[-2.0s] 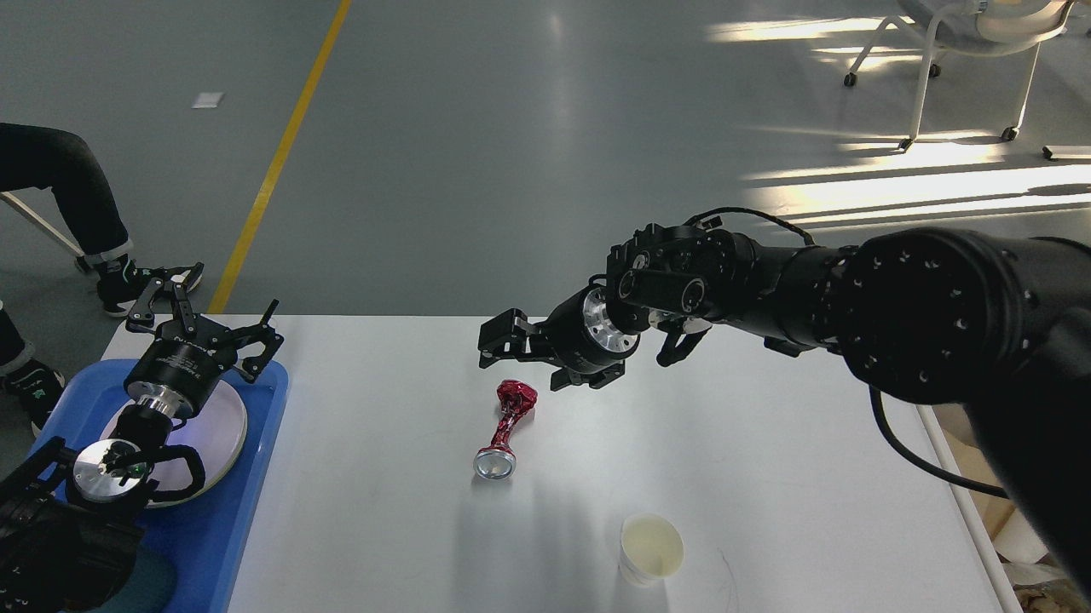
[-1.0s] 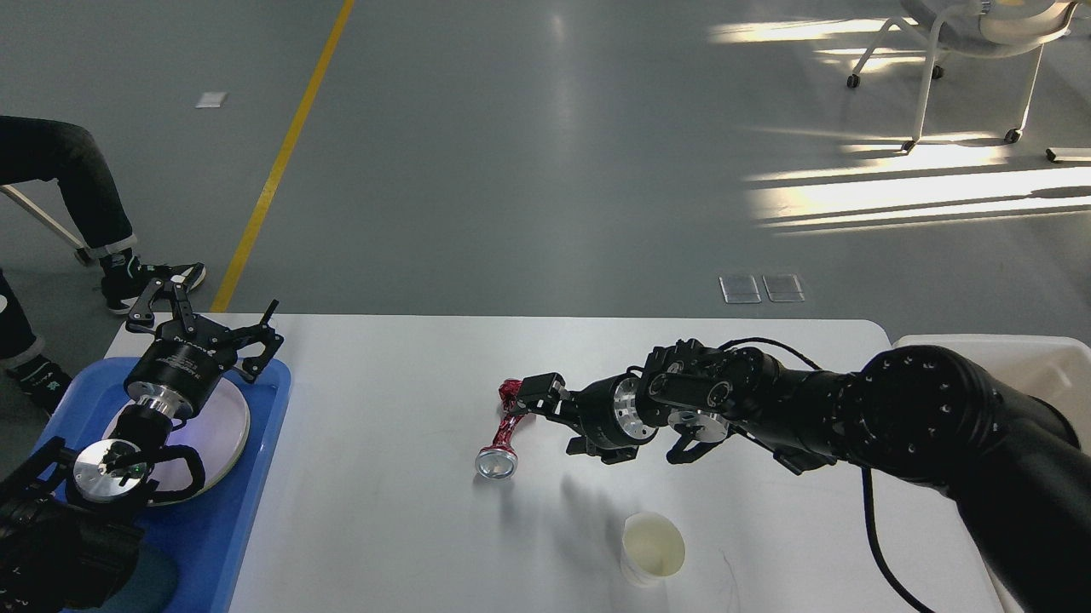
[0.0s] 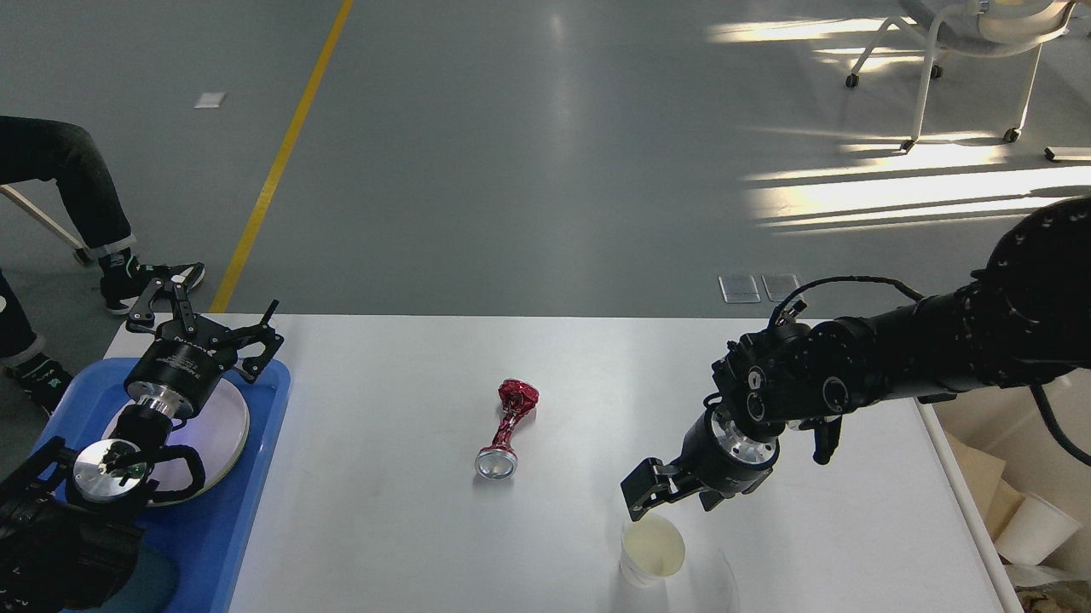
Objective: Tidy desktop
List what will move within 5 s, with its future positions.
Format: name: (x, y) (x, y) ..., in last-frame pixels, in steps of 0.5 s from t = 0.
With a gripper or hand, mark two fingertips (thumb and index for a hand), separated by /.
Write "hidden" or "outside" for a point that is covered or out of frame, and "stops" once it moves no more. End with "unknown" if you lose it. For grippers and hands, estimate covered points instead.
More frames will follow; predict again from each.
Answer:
crushed red can: (506, 429) (506, 429) (506, 429) (506, 429) (506, 429) (506, 429) (556, 440) (621, 444) (667, 469) (671, 471) (644, 447)
white paper cup: (649, 550) (653, 547) (663, 522) (666, 513) (681, 434) (746, 295) (900, 275) (998, 464) (1003, 538) stops
hand in black glove on the left: outside outside outside (119, 146)/(148, 169) (250, 215)/(262, 247) (423, 324)/(421, 385) (535, 384)/(531, 451) (571, 387)/(581, 432) (469, 255)/(489, 276) (252, 230)/(266, 256) (43, 175)/(51, 201)
hand in black glove on the right: outside outside outside (48, 114)/(73, 129) (231, 130)/(263, 143) (364, 161)/(398, 173) (421, 183)/(457, 191) (404, 180)/(438, 188) (349, 186)/(383, 200) (273, 198)/(305, 209) (159, 203)/(184, 218)
robot's right gripper: (636, 516)/(702, 506) (678, 531)/(707, 524) (713, 524)/(713, 524) (704, 506)/(704, 506) (706, 443)/(706, 443) (776, 250)/(776, 250) (942, 275)/(942, 275) (1079, 394)/outside (1012, 341)/(1083, 381) (805, 207)/(872, 232) (675, 177)/(751, 208)

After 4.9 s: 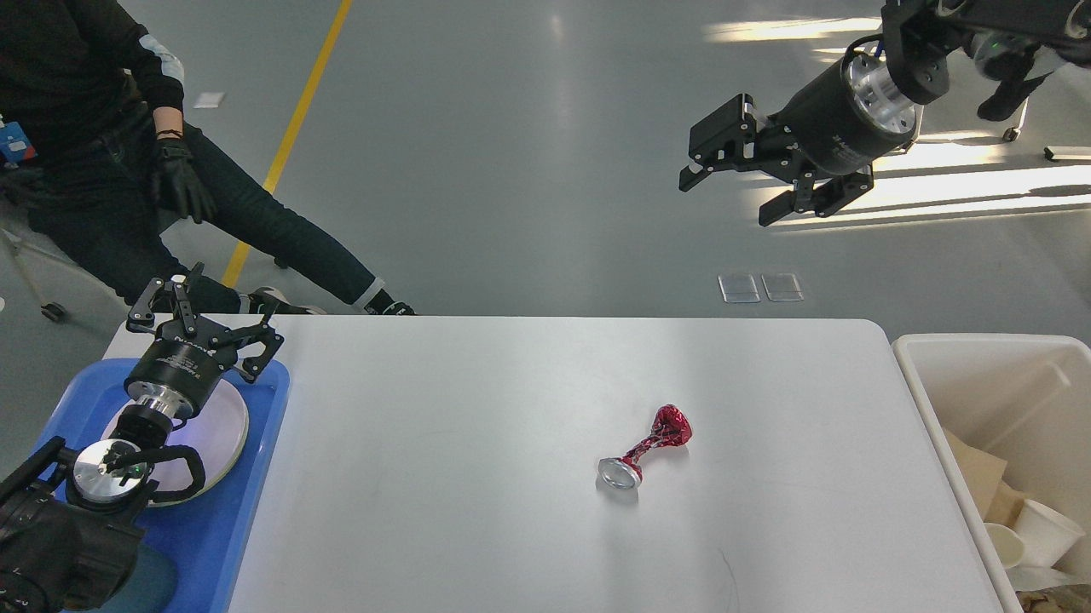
crushed red can: (644, 448) (639, 444) (639, 444) (639, 444) (639, 444) (639, 444) (638, 444) (638, 443) (718, 355) (843, 239) (1007, 315)
robot's right gripper: (680, 186)/(755, 216) (665, 318)/(731, 349) (641, 392)/(690, 435) (655, 406)/(695, 455) (626, 406)/(666, 452) (622, 407)/(658, 446) (617, 445)/(630, 458) (623, 456)/(626, 459) (688, 345)/(691, 347) (799, 184)/(801, 187) (1002, 326)/(1011, 337)

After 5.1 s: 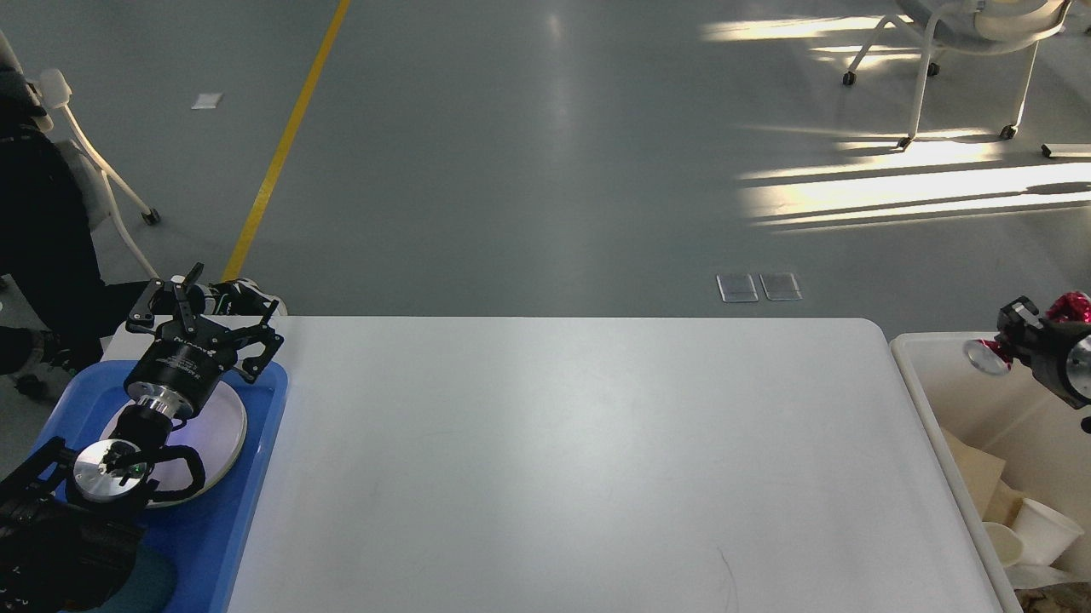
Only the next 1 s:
crushed red can: (1028, 334) (986, 469) (989, 517)
robot's right gripper: (1005, 336)/(1017, 350) (1026, 370)/(1068, 430) (1006, 231)/(986, 297)

